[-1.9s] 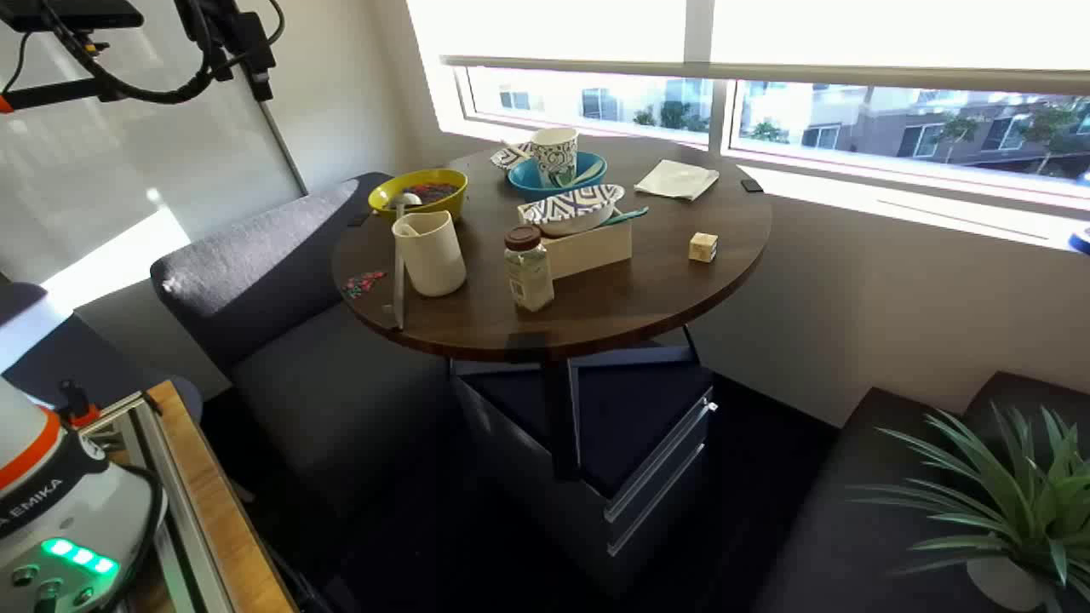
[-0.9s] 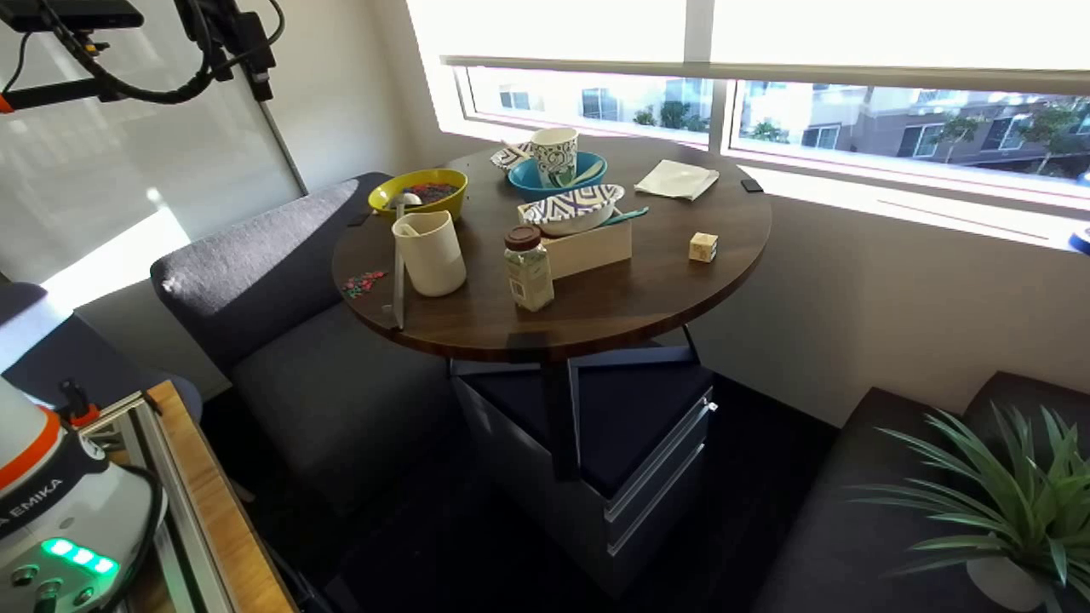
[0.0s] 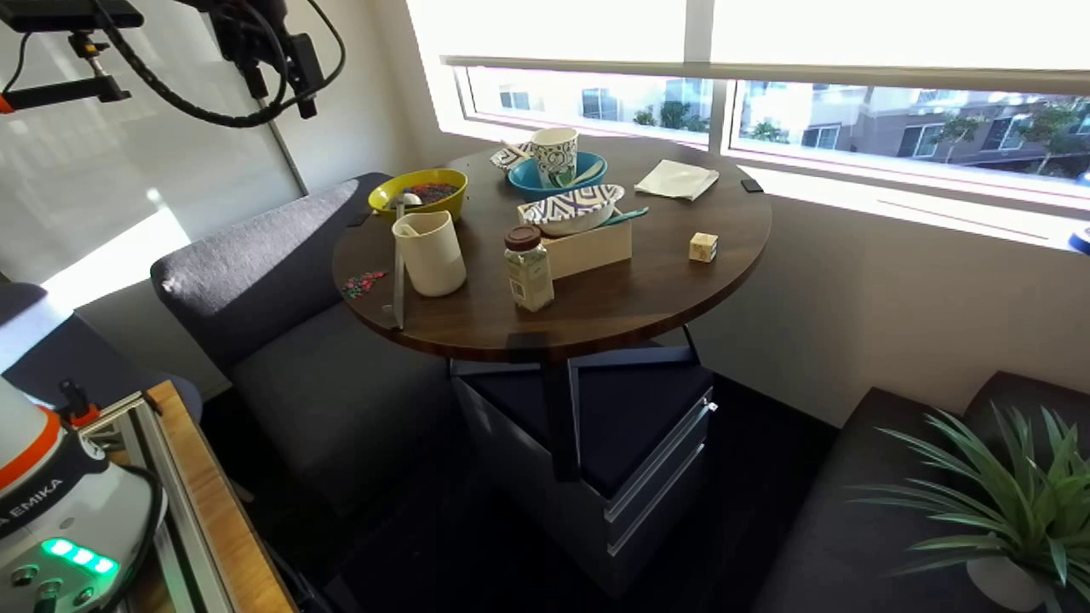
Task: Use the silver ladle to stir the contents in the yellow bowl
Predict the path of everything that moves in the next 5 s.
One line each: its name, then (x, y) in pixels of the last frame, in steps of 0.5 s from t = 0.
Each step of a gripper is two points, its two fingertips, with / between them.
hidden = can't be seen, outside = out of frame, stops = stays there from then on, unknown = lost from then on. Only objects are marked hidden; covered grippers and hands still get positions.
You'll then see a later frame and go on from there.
gripper: (309, 116)/(263, 99) (344, 152)/(295, 137) (352, 159)/(301, 146) (345, 180)/(278, 171) (342, 200)/(275, 188) (342, 199)/(274, 188) (340, 203)/(273, 192) (357, 212)/(291, 209) (380, 220)/(321, 230) (400, 215)/(343, 230) (408, 226)/(353, 242)

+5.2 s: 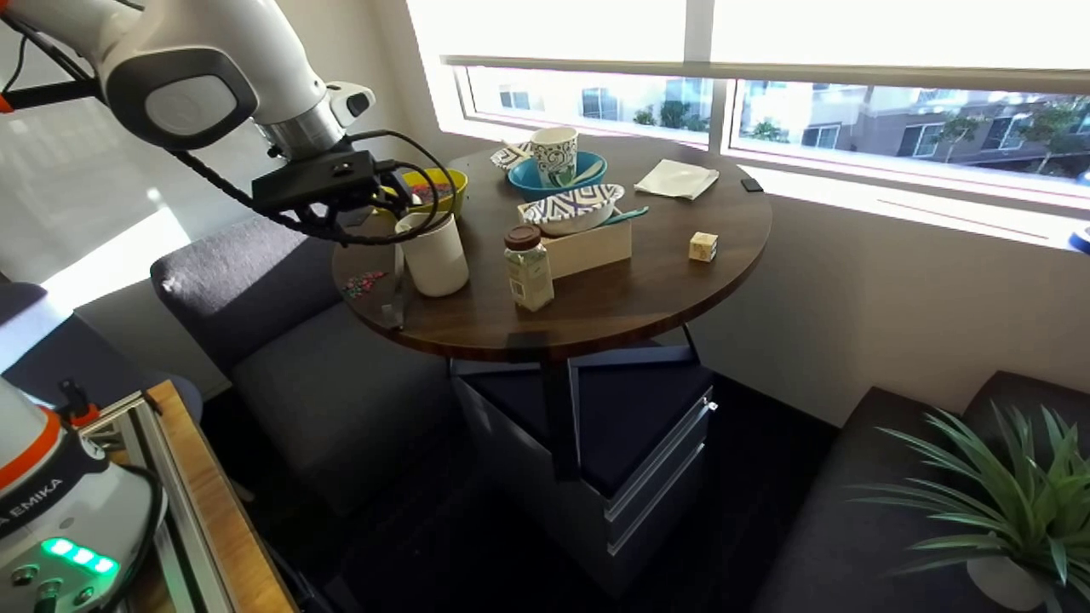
silver ladle: (400, 257) (400, 257) (400, 257) (401, 252) (399, 232) (374, 185) (332, 118) (338, 109) (363, 115) (381, 126) (400, 137)
gripper: (403, 228)/(348, 244) (414, 240)/(362, 256) (418, 242)/(375, 256) (410, 257)/(396, 261) (412, 241)/(407, 243) (388, 203)/(383, 205) (372, 158)/(368, 161) (376, 161)/(371, 164) (394, 137)/(391, 140) (410, 136)/(407, 139) (415, 156)/(411, 158)

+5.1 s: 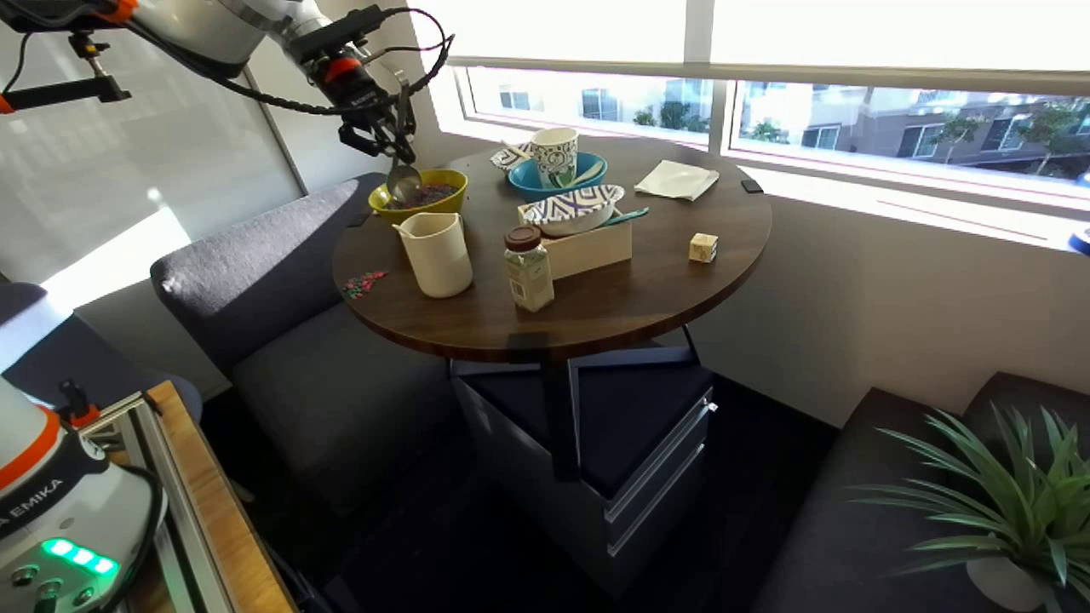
silver ladle: (402, 138) (406, 143) (410, 148) (412, 142) (414, 134) (412, 122) (414, 143) (427, 150) (436, 146) (426, 147) (422, 157)
gripper: (416, 158)/(412, 161) (424, 150)/(421, 153) (424, 168)/(420, 170) (436, 155)/(432, 157) (431, 149)/(427, 151) (428, 135)/(424, 137) (428, 162)/(424, 164) (442, 165)/(439, 167) (453, 161)/(450, 163) (443, 163)/(440, 165) (432, 170)/(428, 172)

